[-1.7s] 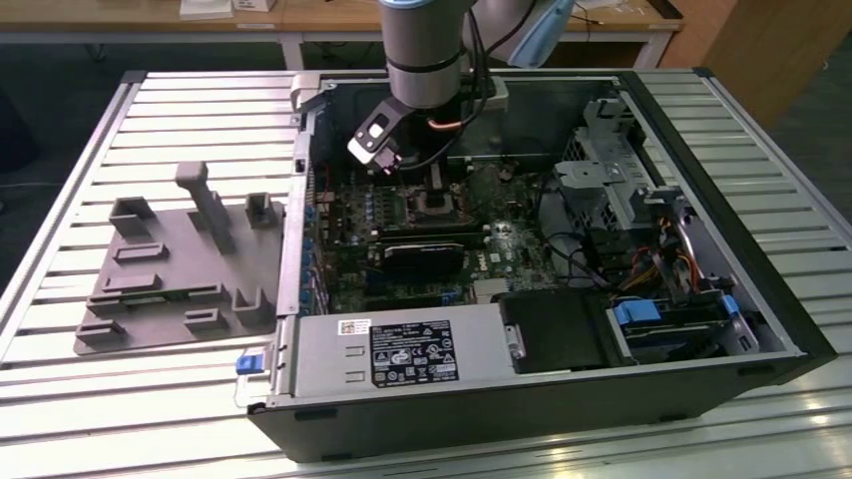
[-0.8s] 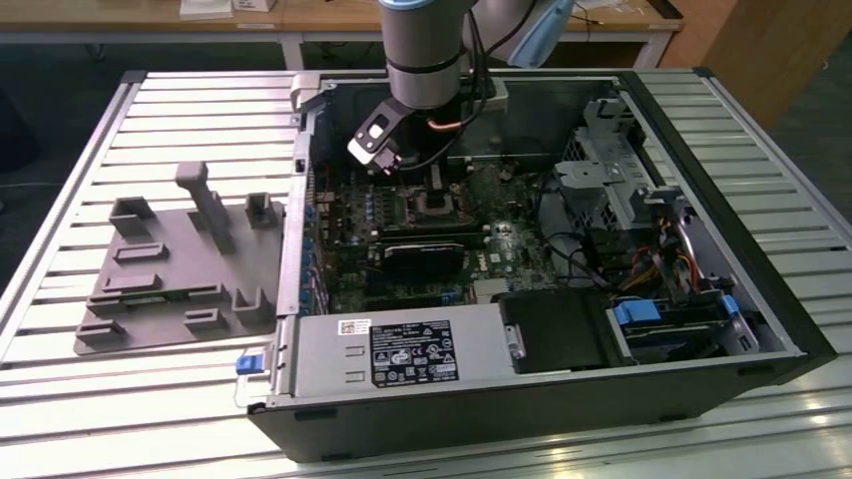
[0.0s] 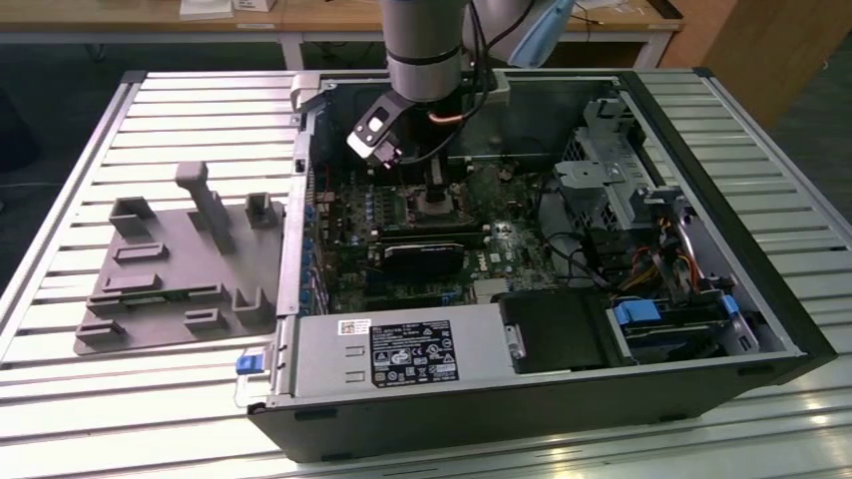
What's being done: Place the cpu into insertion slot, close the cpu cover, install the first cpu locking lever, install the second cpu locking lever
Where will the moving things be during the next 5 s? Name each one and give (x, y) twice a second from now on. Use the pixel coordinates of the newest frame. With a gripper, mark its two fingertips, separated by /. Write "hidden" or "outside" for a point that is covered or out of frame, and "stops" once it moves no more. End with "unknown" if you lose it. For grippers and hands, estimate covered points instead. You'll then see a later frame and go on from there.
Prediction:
gripper: (436, 204)/(436, 204) (437, 199)/(437, 199) (438, 194)/(437, 193) (438, 188)/(438, 188) (439, 183)/(439, 183) (439, 182)/(439, 182) (439, 182)/(439, 182) (439, 182)/(439, 182) (441, 182)/(441, 182) (444, 182)/(444, 182) (449, 182)/(449, 182)

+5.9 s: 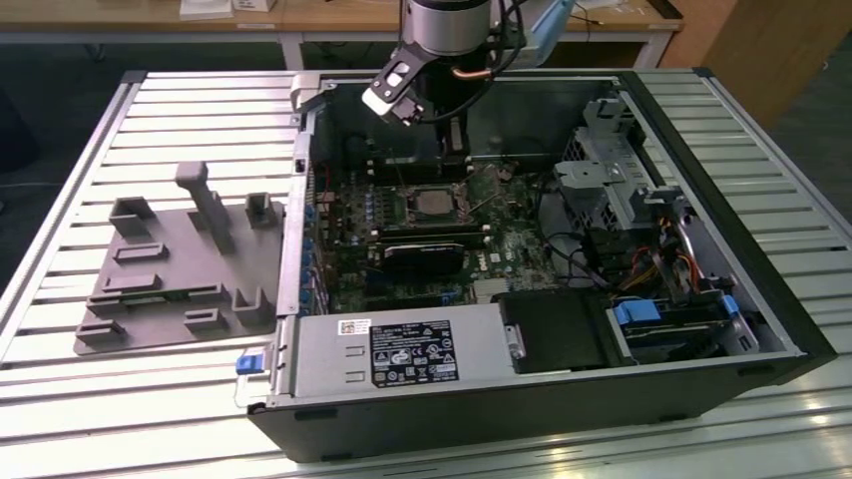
gripper: (449, 180)/(449, 180) (450, 180)/(450, 180) (458, 180)/(457, 180) (467, 179)/(467, 179) (479, 179)/(479, 179) (490, 178)/(490, 178) (501, 177)/(501, 177) (508, 177)/(508, 177) (511, 180)/(510, 180) (509, 185)/(509, 185) (508, 189)/(508, 189)

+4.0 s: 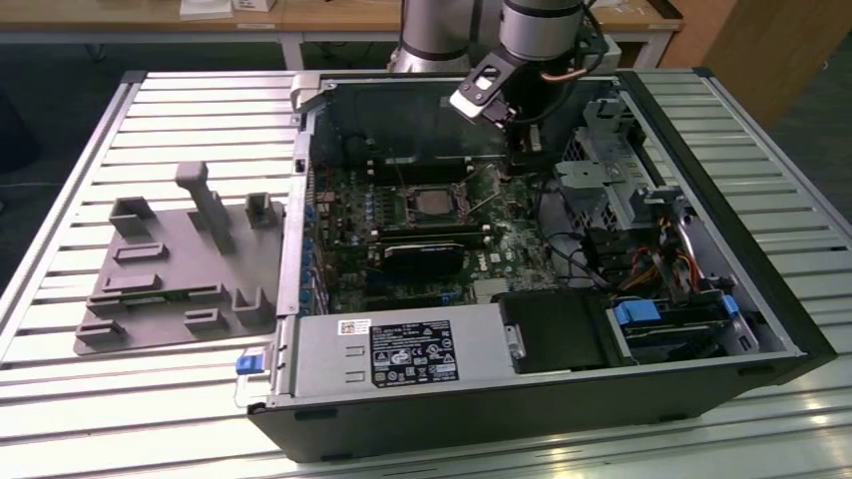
gripper: (511, 180)/(510, 180) (509, 185)/(509, 185) (508, 189)/(508, 189) (508, 189)/(508, 189) (504, 190)/(504, 190) (500, 190)/(500, 190) (499, 190)/(499, 190) (494, 190)/(494, 190) (489, 191)/(489, 191) (484, 191)/(484, 191) (481, 191)/(481, 191)

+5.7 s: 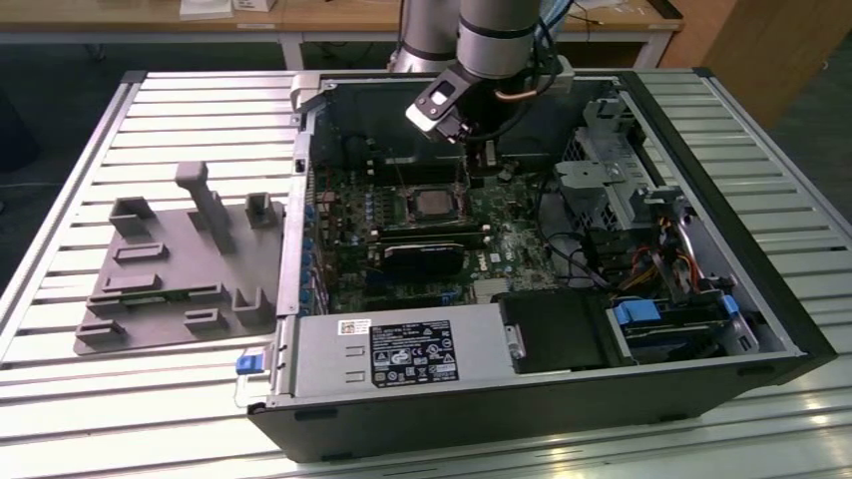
metal cpu locking lever: (466, 198) (464, 198) (463, 198) (460, 199) (457, 200) (454, 201) stops
gripper: (473, 192)/(473, 191) (468, 192)/(468, 192) (466, 192)/(466, 192) (465, 192)/(465, 192) (457, 193)/(457, 192) (450, 194)/(450, 194) (445, 195)/(445, 195) stops

